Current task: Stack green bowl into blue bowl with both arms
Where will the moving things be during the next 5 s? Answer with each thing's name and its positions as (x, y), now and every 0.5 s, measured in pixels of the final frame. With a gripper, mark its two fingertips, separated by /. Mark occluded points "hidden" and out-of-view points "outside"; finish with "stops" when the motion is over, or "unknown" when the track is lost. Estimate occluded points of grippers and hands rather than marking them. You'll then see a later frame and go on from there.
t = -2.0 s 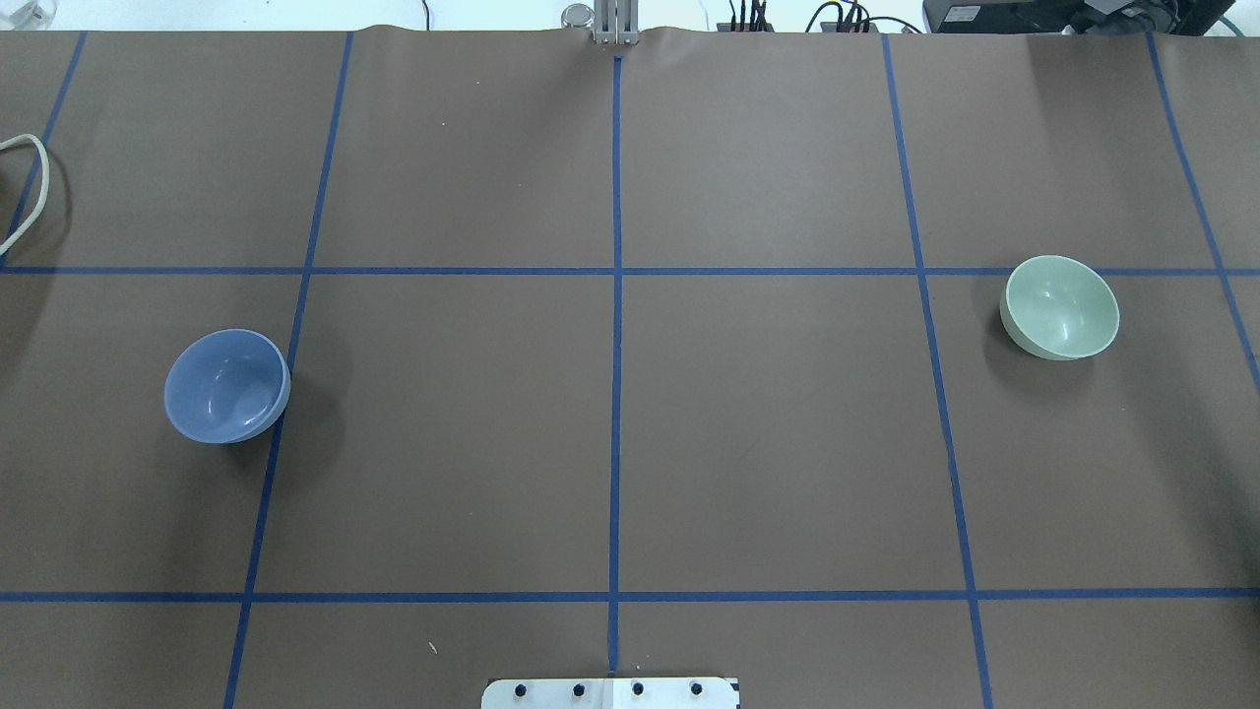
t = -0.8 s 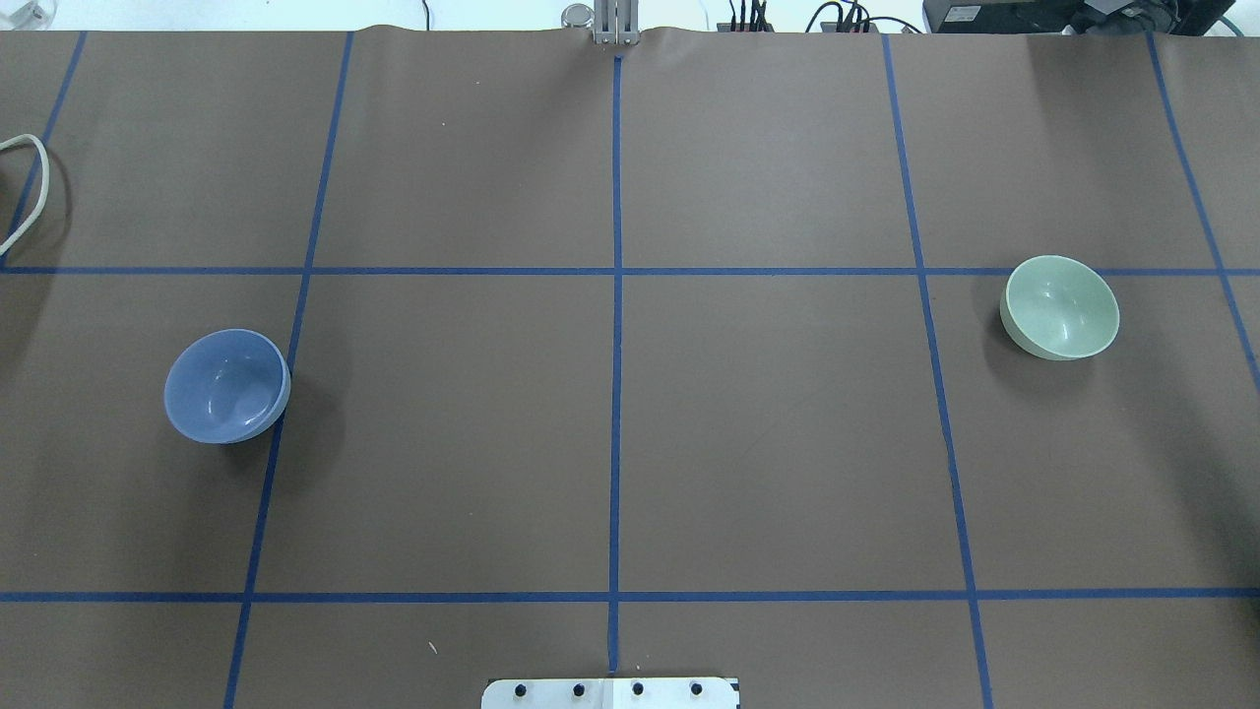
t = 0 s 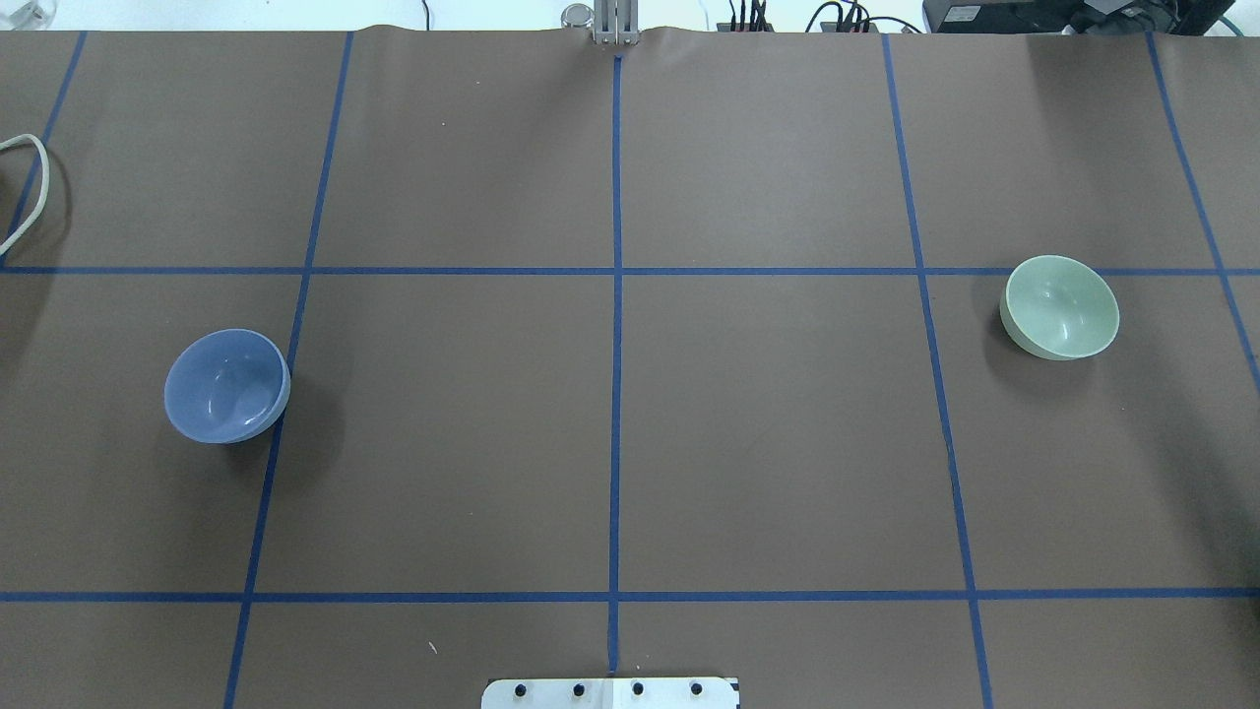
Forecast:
blue bowl: (226, 386) (226, 386) (226, 386) (226, 386) (238, 375) (265, 353) (369, 314) (523, 319) (588, 336) (607, 353) (624, 369)
robot's left gripper: outside outside (41, 279)/(107, 294) (145, 334)/(205, 352) (182, 347)/(211, 356) (211, 344)/(213, 344) (310, 301)/(312, 301) (476, 319)/(479, 319) (548, 347)/(551, 347) (562, 361)/(565, 361) (568, 369)/(570, 369)
robot's right gripper: outside outside (1223, 253)/outside stops

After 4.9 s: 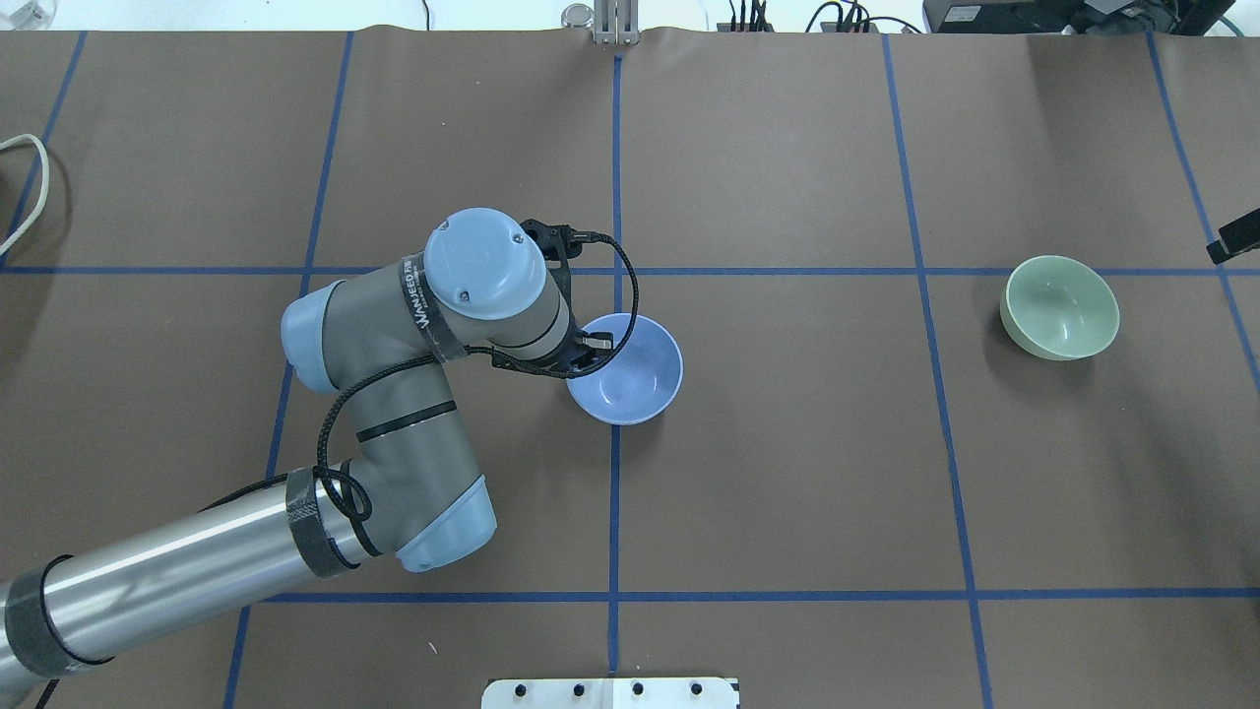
green bowl: (1059, 307) (1059, 307) (1059, 307) (1059, 307) (1059, 307) (1059, 307) (1059, 307) (1057, 304) (1035, 292) (968, 260) (859, 220)
robot's left gripper: (567, 368)/(570, 368) (563, 368)/(573, 368) (518, 337)/(567, 336) (328, 253)/(405, 252) outside/(60, 205) outside outside outside outside outside outside
robot's right gripper: (1216, 254)/outside (1215, 254)/outside (1214, 255)/outside (1195, 262)/outside (1132, 265)/(1198, 246) (1083, 273)/(1146, 253) (1080, 289)/(1128, 272) (1095, 286)/(1099, 284) (1085, 284)/(1088, 283) (1031, 246)/(1034, 245) (907, 222)/(910, 223)

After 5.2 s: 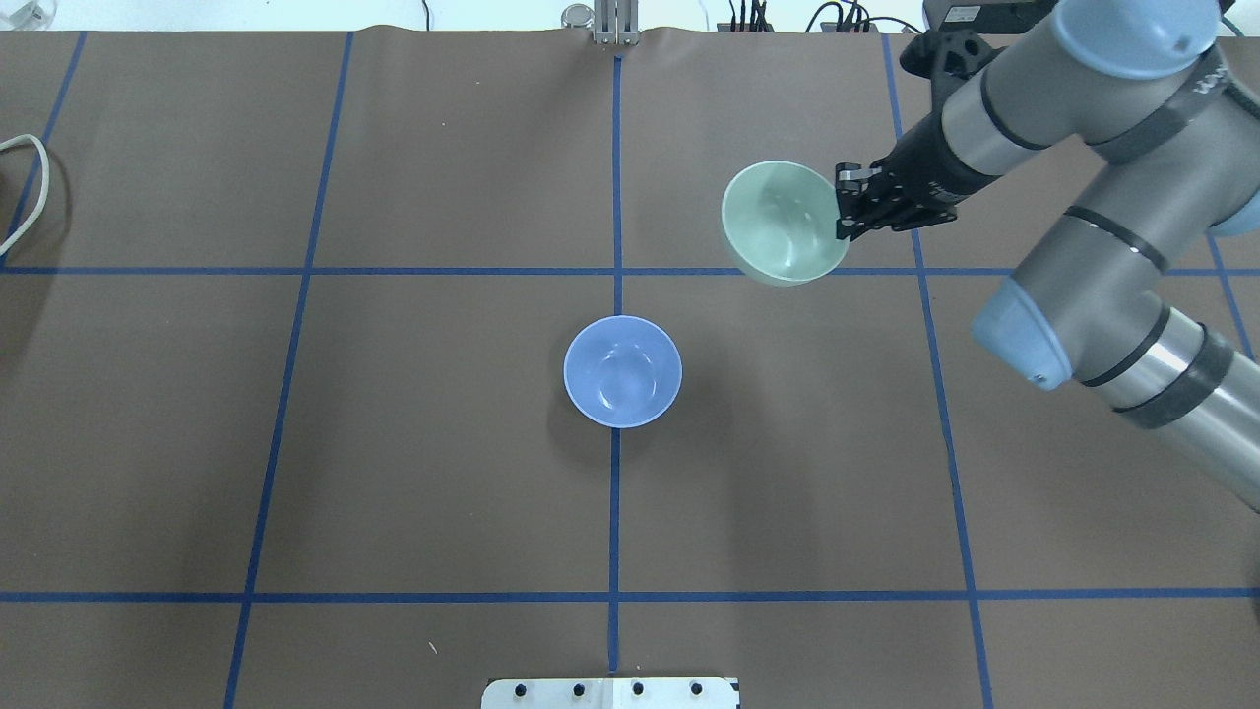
green bowl: (785, 225) (669, 295) (625, 336) (619, 349) (614, 360) stops
robot's right gripper: (844, 232)/(848, 232) (709, 305)/(714, 306) (682, 359)/(686, 360) (679, 366)/(683, 366) (670, 364)/(674, 364) (673, 366)/(677, 367) (675, 368)/(679, 368) (676, 368)/(680, 369) (666, 365)/(688, 367) (717, 263)/(793, 270) (944, 161)/(1020, 153)

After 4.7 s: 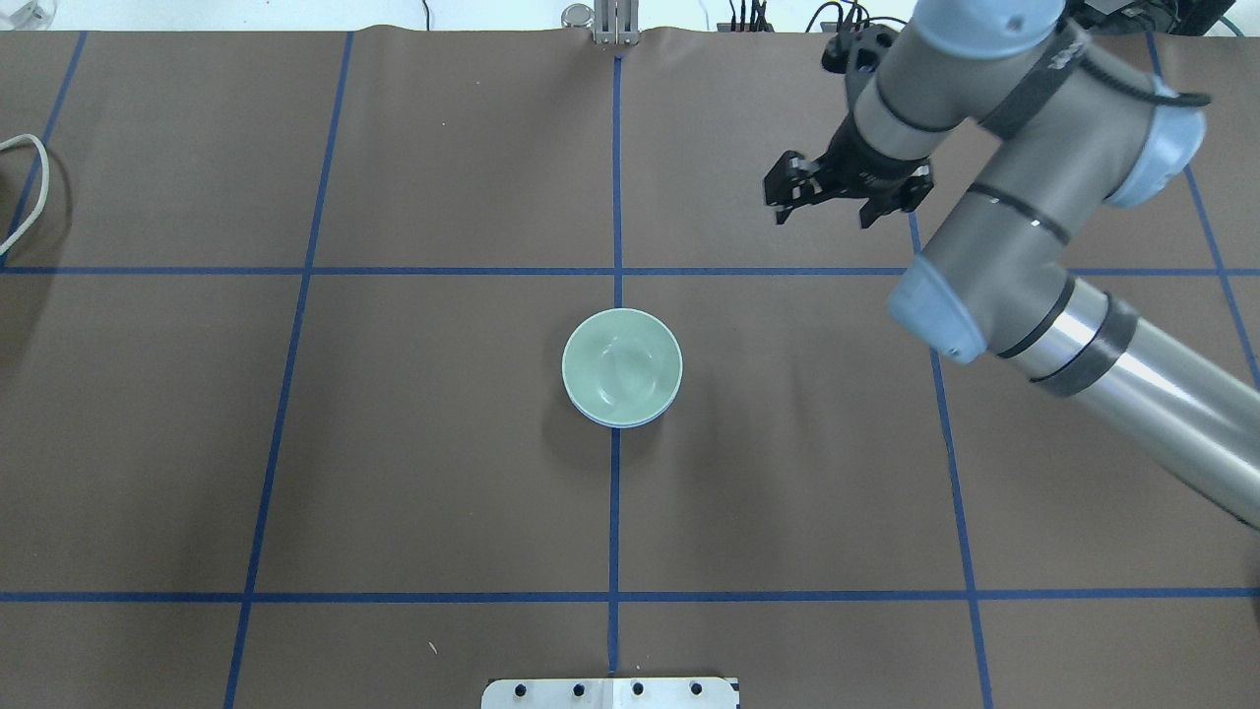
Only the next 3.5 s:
robot's right gripper: (776, 222)/(853, 226) (1023, 148)/(1098, 137) outside outside outside outside stops

